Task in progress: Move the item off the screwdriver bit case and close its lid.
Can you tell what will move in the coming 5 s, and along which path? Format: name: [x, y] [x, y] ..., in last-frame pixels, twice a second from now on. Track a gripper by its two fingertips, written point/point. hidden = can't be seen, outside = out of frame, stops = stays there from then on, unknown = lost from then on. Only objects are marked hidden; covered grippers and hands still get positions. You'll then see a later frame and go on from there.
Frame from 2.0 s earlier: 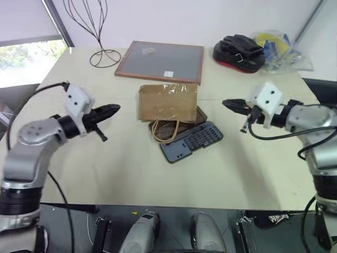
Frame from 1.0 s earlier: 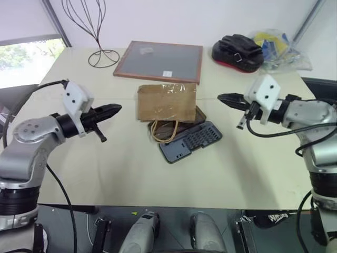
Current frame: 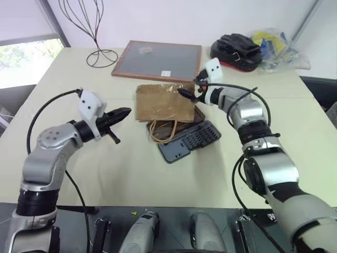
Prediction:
brown paper bag: [166, 104] [162, 105] [157, 105] [160, 101] [199, 84] [238, 92] [261, 102] [283, 112] [288, 114] stops
left gripper: [131, 109]/[131, 110] [129, 108]/[129, 109] [127, 107]/[127, 109] [126, 107]/[126, 108] [127, 108]/[127, 109] [132, 108]/[132, 110] [136, 107]/[136, 109] [139, 107]/[139, 108] [141, 106]/[141, 108] [139, 110]/[139, 112] [136, 111]/[136, 112]
right gripper: [177, 90]/[193, 80] [176, 91]/[186, 84] [174, 92]/[179, 89] [183, 87]/[184, 88] [224, 68]/[225, 70] [265, 79]/[269, 79] [289, 92]/[298, 89] [313, 105]/[327, 98] [264, 81]/[279, 71] [199, 102]/[210, 90] [188, 113]/[193, 106]

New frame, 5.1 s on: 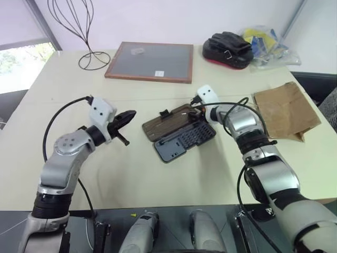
screwdriver bit case: [180, 133] [183, 138] [186, 142] [187, 145] [186, 147] stops
left gripper: [136, 111]/[136, 112] [139, 110]/[139, 112] [144, 110]/[144, 111] [147, 108]/[147, 109] [149, 108]/[149, 109] [150, 108]/[150, 110] [152, 110]/[152, 112] [165, 128]/[165, 130] [169, 158]/[169, 159] [169, 166]/[169, 168] [168, 166]/[168, 167]
right gripper: [188, 114]/[192, 109] [195, 119]/[196, 119] [203, 126]/[203, 128] [204, 129]/[205, 132] [203, 132]/[204, 134] [202, 134]/[203, 136] [201, 136]/[207, 131] [203, 112]/[220, 97] [196, 111]/[211, 93] [193, 122]/[203, 107] [190, 128]/[197, 116]

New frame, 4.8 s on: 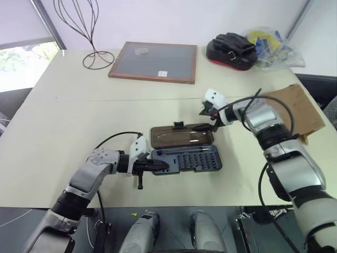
screwdriver bit case: [185, 149] [185, 149] [184, 149] [182, 149] [181, 149] [178, 148] [177, 147] [178, 148] [177, 150] [177, 150] [179, 147]
left gripper: [169, 166]/[169, 168] [167, 166]/[167, 167] [166, 164]/[166, 166] [165, 163]/[165, 165] [165, 163]/[165, 164] [163, 162]/[163, 164] [161, 152]/[161, 154] [159, 139]/[159, 140] [147, 119]/[147, 120] [147, 121]/[147, 122] [157, 128]/[157, 129]
right gripper: [192, 129]/[199, 114] [187, 126]/[193, 120] [188, 125]/[192, 122] [188, 127]/[192, 123] [188, 131]/[192, 121] [188, 128]/[191, 125] [190, 127]/[192, 125] [192, 127]/[193, 125] [188, 127]/[189, 125] [185, 127]/[186, 124] [187, 124]/[188, 117]

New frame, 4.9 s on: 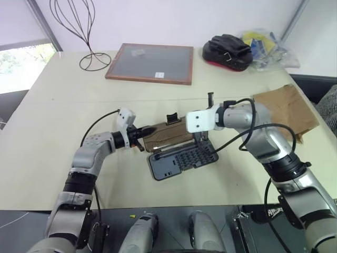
screwdriver bit case: [179, 147] [179, 147] [184, 153] [189, 159] [189, 159] [189, 159] [189, 159] [189, 158] [187, 157] stops
left gripper: [156, 128]/[156, 129] [157, 128]/[157, 130] [161, 138]/[161, 140] [166, 149]/[166, 150] [167, 128]/[167, 130] [178, 124]/[177, 126] [189, 135]/[189, 137] [195, 140]/[194, 141] [194, 141]/[193, 143] [191, 138]/[191, 140] [180, 127]/[180, 129]
right gripper: [184, 122]/[185, 120] [199, 132]/[197, 105] [215, 144]/[217, 121] [231, 156]/[238, 137] [228, 149]/[231, 141] [214, 161]/[215, 159] [196, 176]/[197, 173] [187, 171]/[188, 170] [181, 170]/[182, 168] [186, 167]/[187, 166] [195, 168]/[196, 167]

